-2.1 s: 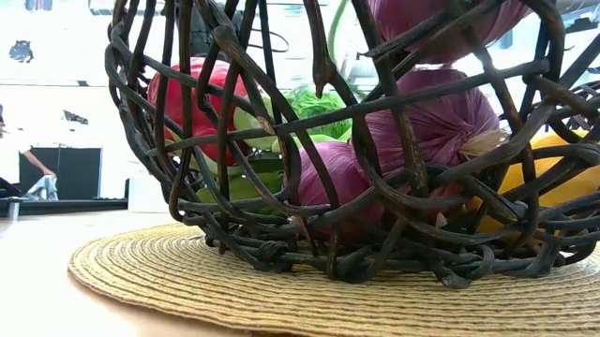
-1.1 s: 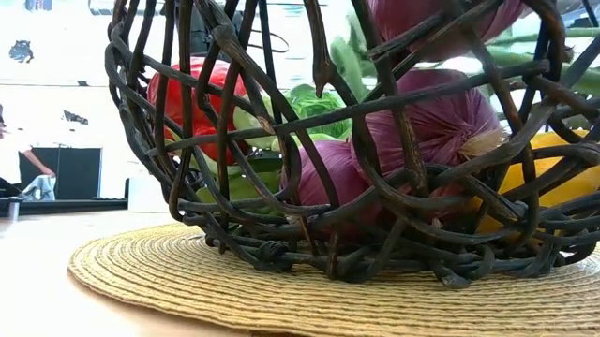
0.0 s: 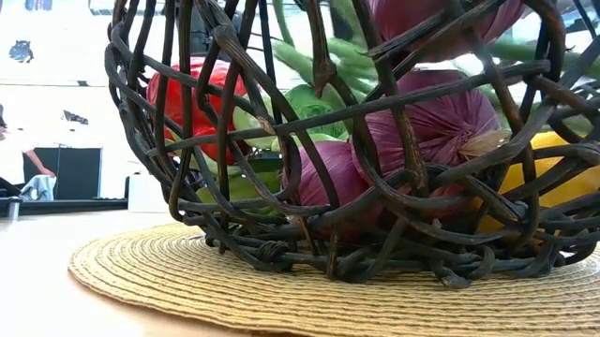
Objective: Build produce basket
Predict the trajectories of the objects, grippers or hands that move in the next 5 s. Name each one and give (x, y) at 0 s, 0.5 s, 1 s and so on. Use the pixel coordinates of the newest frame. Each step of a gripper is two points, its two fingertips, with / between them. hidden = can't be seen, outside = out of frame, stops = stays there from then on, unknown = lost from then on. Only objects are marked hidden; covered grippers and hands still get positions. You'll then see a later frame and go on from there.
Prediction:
bunch of green beans: (431, 73) (412, 84) (411, 87) stops
robot's left gripper: (208, 121)/(209, 119) (208, 121)/(208, 119) (209, 121)/(209, 119) (191, 85)/(188, 82) (114, 12)/(114, 10) outside outside (57, 21)/(57, 21) (61, 17)/(61, 17) outside (32, 8)/(32, 8)
robot's right gripper: (347, 81)/(363, 97) (308, 34)/(335, 66) outside/(354, 31) (328, 0)/(339, 15) outside (420, 2)/(420, 2) outside (466, 16)/(466, 16) (465, 4)/(465, 4) (454, 4)/(454, 4) (442, 2)/(442, 2)

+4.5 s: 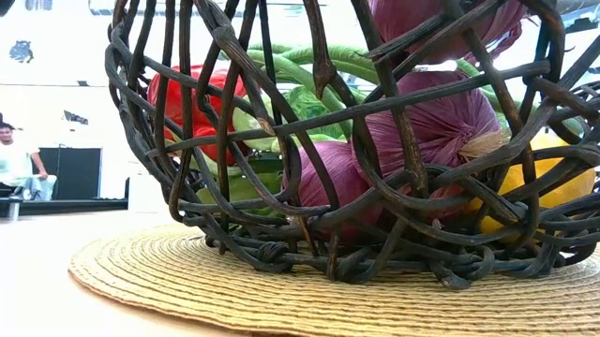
robot's left gripper: outside (32, 8)/(32, 8) outside outside (153, 16)/(153, 16) (160, 58)/(160, 58) (169, 58)/(169, 58) (168, 75)/(168, 75) (168, 78)/(168, 78) (167, 90)/(167, 90) (165, 97)/(165, 97)
robot's right gripper: (454, 4)/(454, 4) (442, 2)/(442, 2) (419, 2)/(419, 2) (451, 6)/(451, 6) (488, 44)/(488, 44) (473, 91)/(473, 91) (464, 89)/(464, 89) (465, 78)/(465, 78) (464, 102)/(464, 102) (466, 125)/(466, 125) (467, 126)/(467, 126)

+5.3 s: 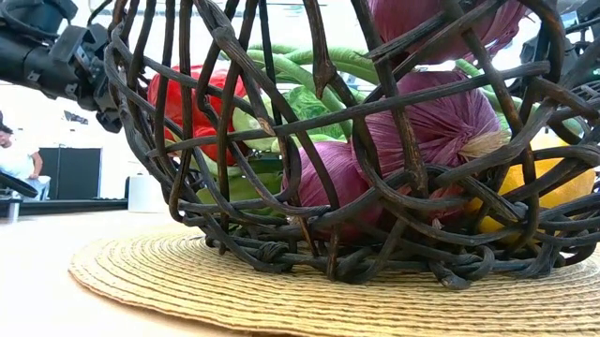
robot's left gripper: (163, 108)/(163, 108) (151, 135)/(151, 135) stops

